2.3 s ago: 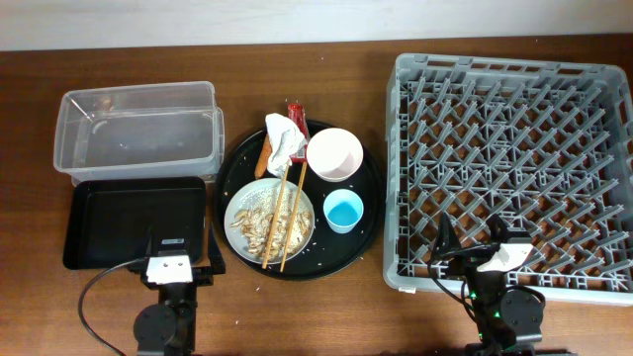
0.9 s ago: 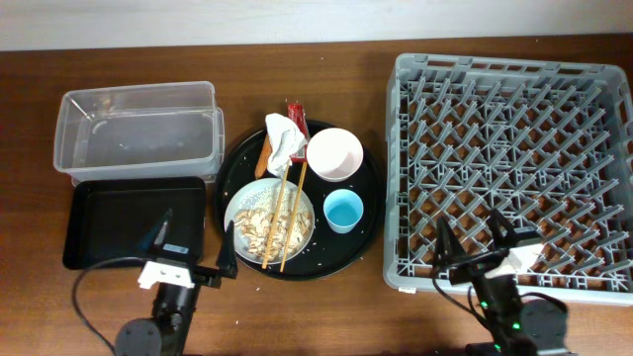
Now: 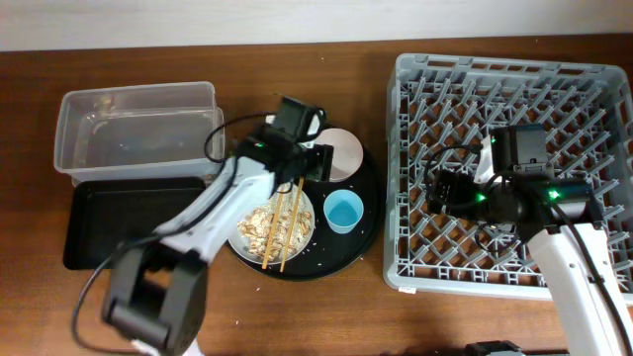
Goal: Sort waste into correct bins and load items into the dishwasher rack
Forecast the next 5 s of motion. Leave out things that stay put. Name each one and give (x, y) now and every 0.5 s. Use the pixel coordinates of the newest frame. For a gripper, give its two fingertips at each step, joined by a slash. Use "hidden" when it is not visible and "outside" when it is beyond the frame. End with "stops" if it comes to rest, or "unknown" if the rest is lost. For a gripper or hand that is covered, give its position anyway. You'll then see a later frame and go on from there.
blue cup: (343, 211) (343, 211) (343, 211) (351, 212) (358, 193) (425, 190) (519, 216) (533, 235) stops
pink bowl: (334, 154) (334, 154) (334, 154) (334, 154) (334, 154) (334, 154) (334, 154) (334, 154) (334, 154) (458, 137) (579, 121)
robot's left gripper: (299, 156)/(330, 161) (290, 164)/(327, 169) (321, 208)/(352, 219) (335, 208)/(335, 208) (358, 178)/(358, 178) (352, 171)/(362, 180) (315, 150)/(338, 155) (285, 153)/(326, 158) (164, 171)/(215, 156) stops
robot's right gripper: (426, 200)/(472, 214) (426, 207)/(473, 221) (426, 209)/(473, 224) (424, 213)/(471, 227) (380, 206)/(393, 171) (376, 204)/(385, 184) (537, 231)/(559, 252) (460, 170)/(496, 182) (350, 161)/(371, 163) (385, 143)/(386, 143) (588, 141)/(588, 141)

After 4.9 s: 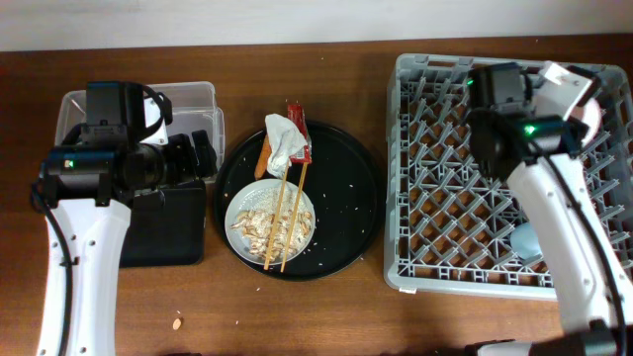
pink bowl: (582, 121) (572, 119) (555, 117) (521, 123) (505, 127) stops
wooden chopstick: (294, 217) (294, 217) (294, 217) (294, 217) (294, 217) (294, 217) (343, 186) (390, 165) (401, 164) stops
wooden chopstick: (276, 216) (276, 216) (276, 216) (276, 216) (276, 216) (276, 216) (276, 216) (276, 216) (277, 216) (279, 217) (334, 181)
robot's right gripper: (577, 140)/(577, 140) (573, 129)/(573, 129) (569, 131)/(569, 131) (447, 134)/(486, 120) (292, 205)/(313, 204) (285, 227)/(298, 229) (300, 211)/(300, 211) (405, 173)/(420, 174) (262, 212)/(280, 213) (276, 210)/(277, 210) (417, 143)/(417, 143)

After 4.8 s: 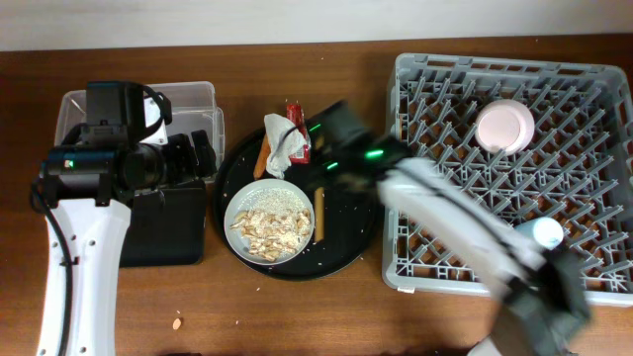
wooden chopstick: (319, 186) (355, 175) (391, 164) (405, 159) stops
crumpled white napkin: (283, 142) (283, 142) (283, 142) (283, 142) (283, 142) (283, 142) (281, 148) (178, 142) (175, 153) stops
red wrapper: (299, 133) (299, 133) (299, 133) (299, 133) (299, 133) (299, 133) (299, 141) (295, 145) (295, 145) (216, 120) hidden
robot's left gripper: (161, 172)/(213, 156) (161, 172)/(213, 156) (161, 172)/(213, 156) (161, 172)/(213, 156) (157, 170)/(210, 156) (272, 139)/(304, 142) (281, 161)/(281, 161) (160, 125)/(190, 116) (296, 157)/(315, 158) (248, 110)/(248, 110) (217, 128)/(238, 125)
robot's right gripper: (321, 173)/(321, 173) (400, 156)/(423, 159) (449, 200)/(513, 192) (471, 217)/(523, 227) (456, 217)/(504, 226) stops

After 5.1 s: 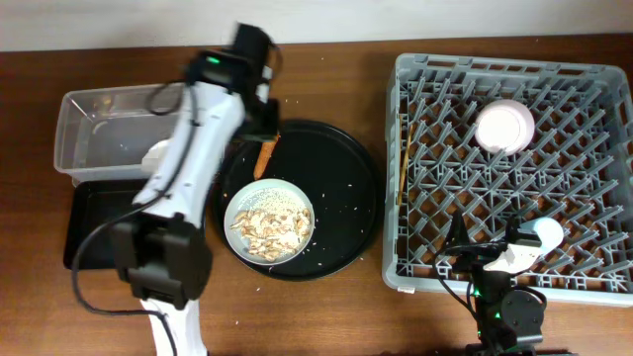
carrot: (265, 152) (265, 152) (260, 138) (161, 213) (163, 252) (163, 252) (163, 252) (163, 252) (163, 252) (163, 252) hidden
grey plate: (269, 221) (269, 221) (269, 221) (269, 221) (269, 221) (269, 219) (236, 210) (177, 201) (161, 195) (235, 150) (329, 152)
rice and peanut shell scraps: (270, 228) (270, 228) (270, 228) (270, 228) (270, 228) (270, 227) (235, 220) (176, 219) (162, 223) stops
robot's left gripper: (247, 134)/(270, 135) (256, 153)/(280, 159) (257, 145)/(262, 147) (161, 228)/(165, 224) (254, 207)/(277, 205) (303, 246)/(310, 249) (285, 207)/(285, 207) (209, 178)/(209, 178) (156, 184)/(156, 184) (226, 166)/(226, 166) (409, 118)/(409, 118)

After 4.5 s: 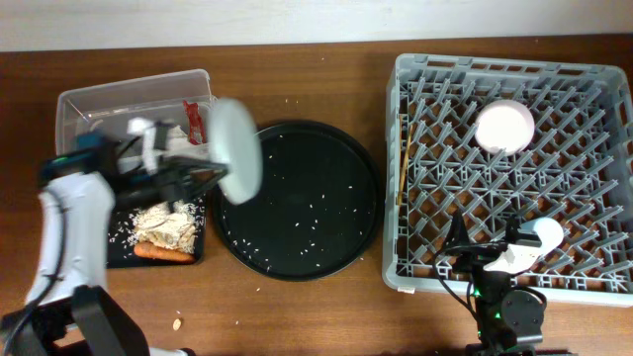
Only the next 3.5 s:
grey plate: (235, 150) (329, 152) (422, 153) stops
robot's left gripper: (226, 166)/(226, 166) (409, 118)/(409, 118) (354, 155)/(378, 148) (180, 192)/(243, 200) (144, 223)/(202, 218) (160, 228)/(214, 223) stops

